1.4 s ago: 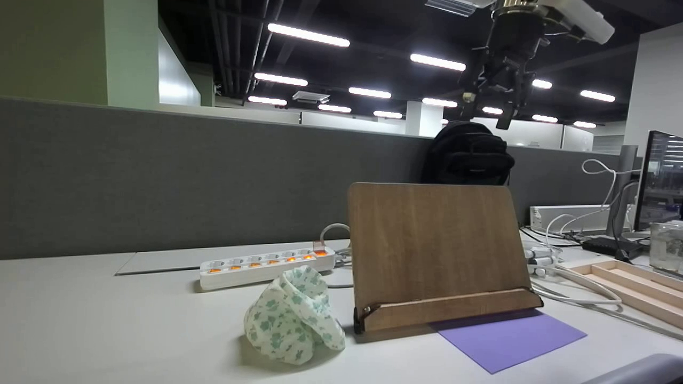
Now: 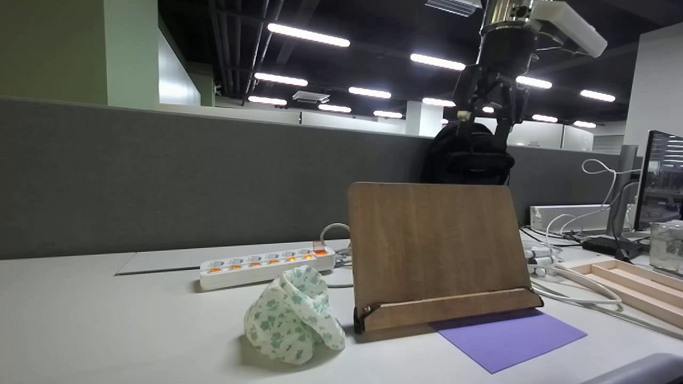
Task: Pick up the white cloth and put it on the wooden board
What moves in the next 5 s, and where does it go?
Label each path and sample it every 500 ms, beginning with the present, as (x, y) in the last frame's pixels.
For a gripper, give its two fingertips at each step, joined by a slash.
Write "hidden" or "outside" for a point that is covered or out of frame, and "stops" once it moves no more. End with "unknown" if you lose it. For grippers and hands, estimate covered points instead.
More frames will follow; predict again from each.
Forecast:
white cloth with green pattern: (292, 317) (292, 317) (292, 317) (292, 317) (292, 317) (292, 317) (292, 317) (293, 317) (294, 300) (294, 238) (308, 180)
black two-finger gripper: (464, 139)/(501, 147) (423, 161)/(460, 165) (382, 184)/(420, 183) (333, 216)/(378, 208) (304, 251)/(351, 235) (294, 273)/(332, 258) (290, 290)/(315, 278) (294, 295)/(308, 289) (305, 267)/(310, 266) (306, 182)/(312, 182) (323, 115)/(328, 115)

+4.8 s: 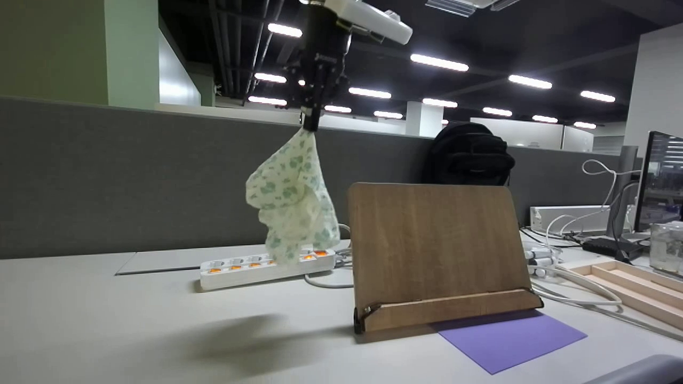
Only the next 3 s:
white cloth with green pattern: (293, 201) (330, 150) (373, 144) (391, 157) (413, 168) (415, 193) (416, 217)
black two-finger gripper: (307, 131)/(313, 131) (346, 90)/(351, 91) (374, 90)/(379, 91) (399, 101)/(403, 102) (423, 109)/(429, 111) (435, 124)/(444, 125) (446, 138)/(460, 140)

